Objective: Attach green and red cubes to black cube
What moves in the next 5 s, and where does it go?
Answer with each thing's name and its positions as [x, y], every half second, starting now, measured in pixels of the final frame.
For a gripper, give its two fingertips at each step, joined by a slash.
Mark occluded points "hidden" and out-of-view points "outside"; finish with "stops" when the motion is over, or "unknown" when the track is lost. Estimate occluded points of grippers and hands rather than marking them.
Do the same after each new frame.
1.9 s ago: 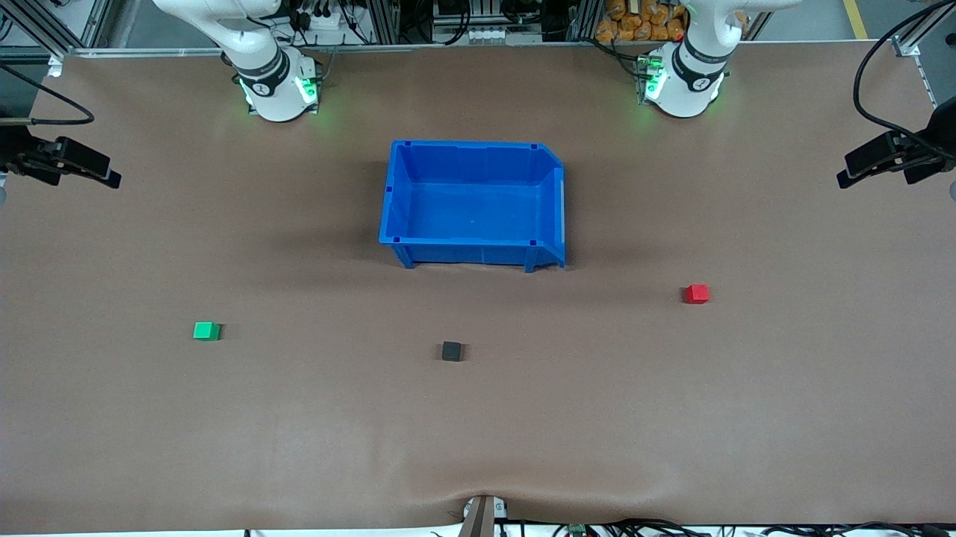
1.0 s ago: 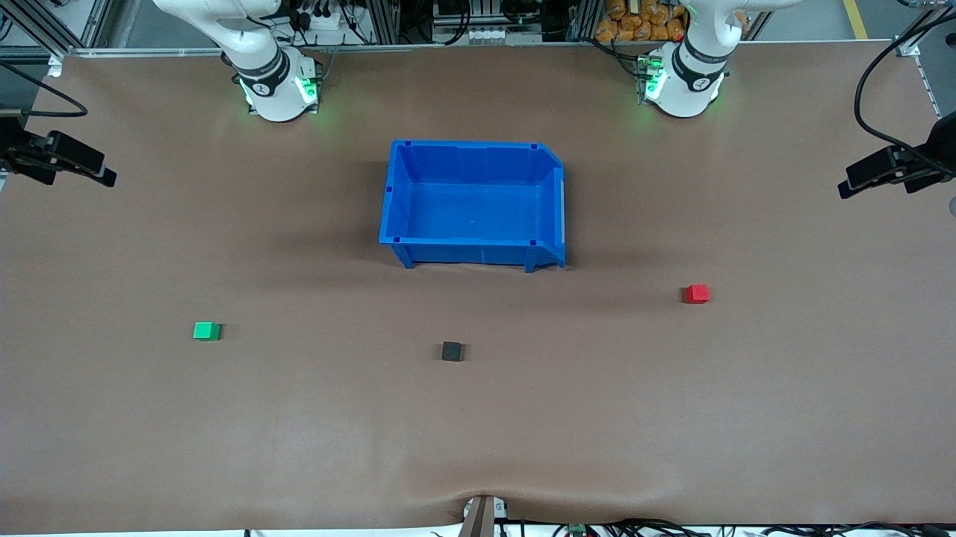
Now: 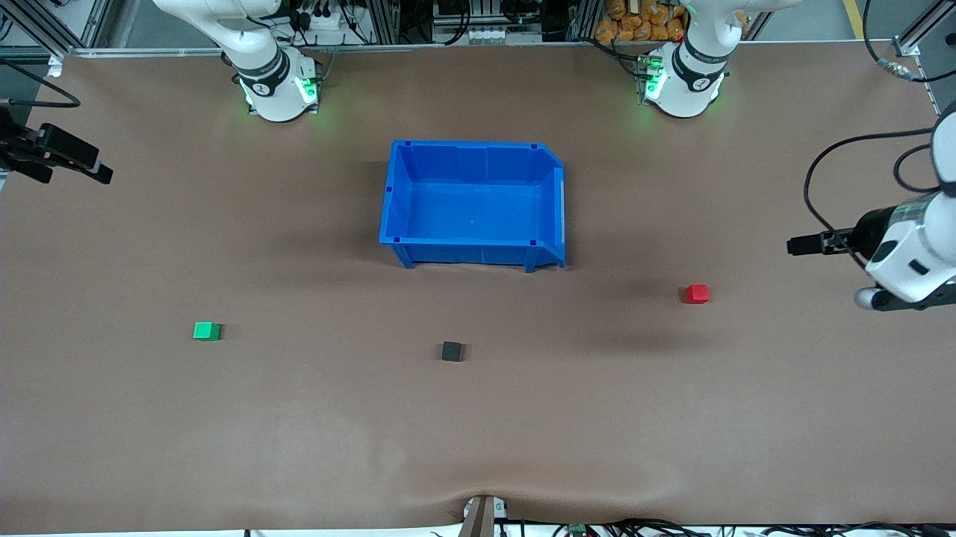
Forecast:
red cube: [696, 294] [696, 294] [696, 294] [696, 294] [696, 294] [696, 294] [696, 294] [696, 294] [696, 294] [690, 304] [681, 319]
robot's left gripper: [793, 248]/[846, 242] [757, 282]/[805, 278] [734, 300]/[778, 299] [710, 308]/[751, 308] [682, 308]/[721, 309] [680, 303]/[715, 304] [686, 302]/[713, 302] [689, 299]/[708, 299] [690, 300]/[706, 300] [685, 312]/[700, 309] [669, 324]/[683, 317]
robot's right gripper: [54, 178]/[109, 178] [59, 182]/[114, 182] [63, 183]/[117, 183] [62, 184]/[117, 184] [64, 184]/[118, 185] [64, 185]/[119, 185] [63, 187]/[117, 187] [65, 191]/[119, 191] [71, 196]/[125, 196] [72, 196]/[126, 195] [92, 202]/[146, 200]

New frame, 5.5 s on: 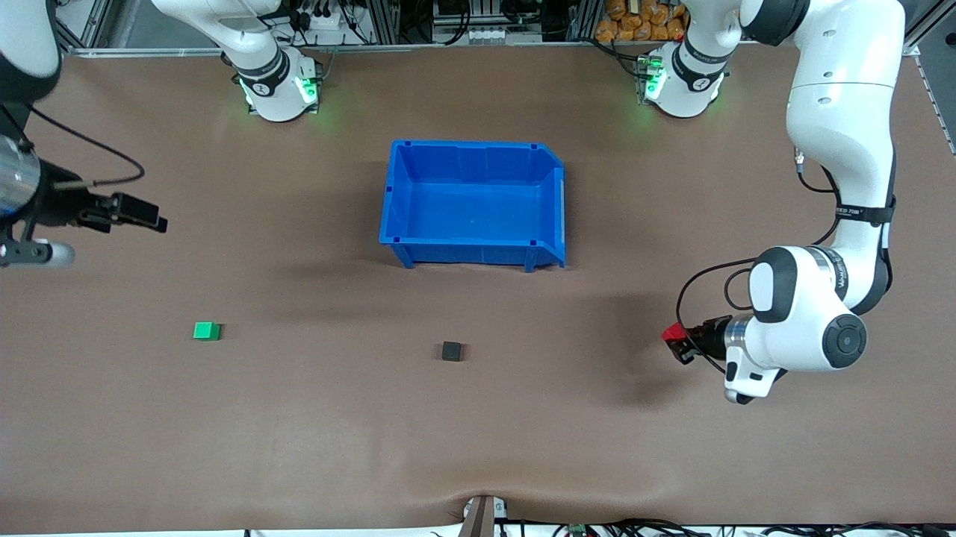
red cube: [674, 334] [632, 350] [593, 365] [556, 368] [528, 367] [509, 363] [494, 359] [484, 356] [475, 353] stops
green cube: [206, 331] [206, 331] [206, 331] [206, 331] [206, 331] [205, 331] [209, 344] [274, 355] [353, 330] [381, 334] hidden
robot's left gripper: [672, 344]/[686, 335] [632, 360]/[641, 346] [594, 374]/[599, 359] [556, 377]/[559, 361] [527, 376]/[528, 359] [513, 372]/[513, 355] [497, 367]/[497, 351] [488, 364]/[487, 348] [479, 360]/[479, 344] [476, 360]/[475, 344] [471, 359]/[471, 343]
robot's right gripper: [112, 228]/[164, 228] [141, 286]/[183, 290] [144, 330]/[183, 324] [179, 339]/[217, 333] [187, 333]/[224, 329] [200, 329]/[216, 327] [197, 343]/[212, 333] [267, 366]/[276, 348] [350, 345]/[353, 327] [377, 341]/[382, 323] [402, 345]/[408, 329]

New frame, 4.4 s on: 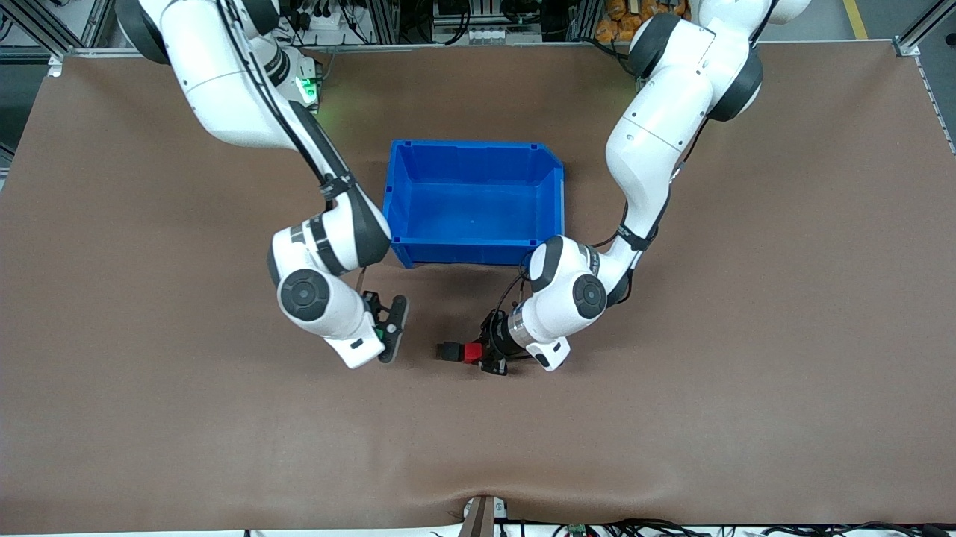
green cube: [381, 334] hidden hidden hidden hidden hidden [436, 351] stops
robot's left gripper: [476, 360]/[476, 344] [471, 359]/[471, 343] [474, 367]/[473, 333] [497, 380]/[499, 340] [534, 395]/[542, 355] [578, 400]/[592, 359] [639, 408]/[664, 373] [738, 415]/[779, 395] [798, 387]/[855, 387] [824, 306]/[889, 305] [846, 249]/[911, 246]
robot's right gripper: [373, 342]/[377, 324] [399, 345]/[404, 328] [415, 354]/[420, 337] [425, 362]/[430, 345] [424, 368]/[432, 338] [345, 397]/[366, 357] [200, 359]/[246, 323] [87, 263]/[147, 250] [80, 202]/[135, 206] [77, 197]/[131, 202] [77, 194]/[132, 199]

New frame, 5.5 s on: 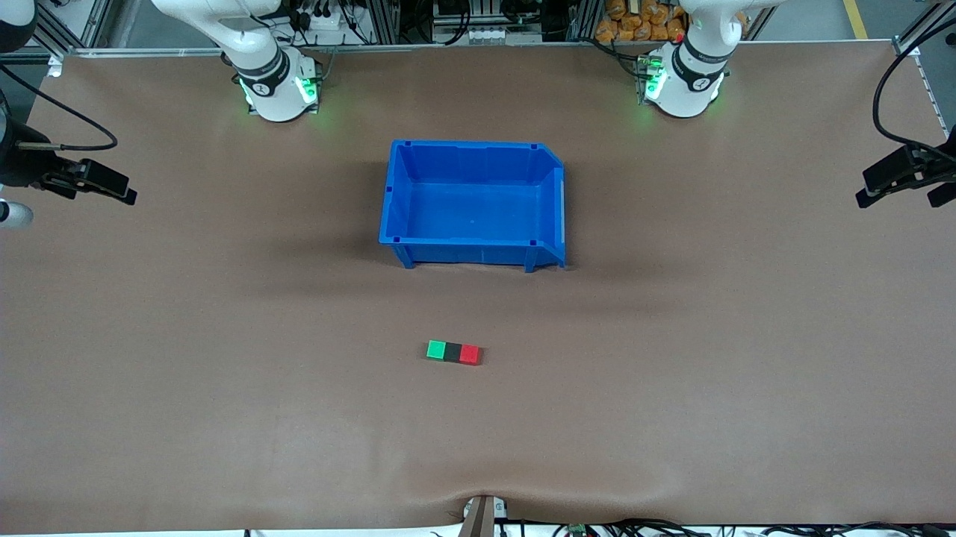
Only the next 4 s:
robot's left gripper: [863, 205]/[931, 203] [867, 198]/[937, 199] [863, 194]/[932, 195] [859, 167]/[930, 169] [859, 161]/[929, 163] [862, 165]/[931, 167] [865, 176]/[932, 173] stops

